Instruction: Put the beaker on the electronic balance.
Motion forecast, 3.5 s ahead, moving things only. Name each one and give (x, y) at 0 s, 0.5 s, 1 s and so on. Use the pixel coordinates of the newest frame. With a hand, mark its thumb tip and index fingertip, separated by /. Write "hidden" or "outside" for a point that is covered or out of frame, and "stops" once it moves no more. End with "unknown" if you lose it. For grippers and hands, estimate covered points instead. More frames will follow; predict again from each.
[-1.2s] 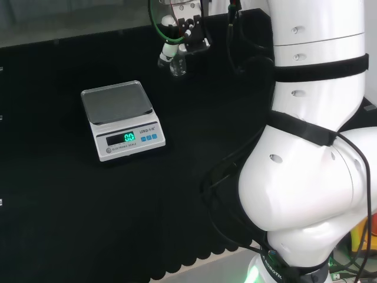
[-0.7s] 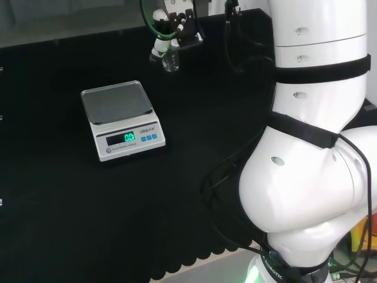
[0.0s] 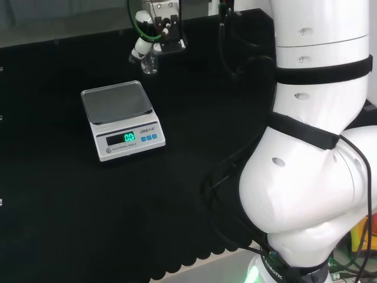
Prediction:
clear glass beaker: (148, 60) (136, 67) (124, 74) (115, 83) (111, 89) (109, 91) stops
robot hand: (133, 61)/(157, 50) (120, 70)/(144, 57) (108, 77)/(133, 63) (99, 85)/(125, 72) (96, 92)/(122, 79) (95, 95)/(121, 80) (90, 92)/(120, 75) (82, 84)/(119, 65)

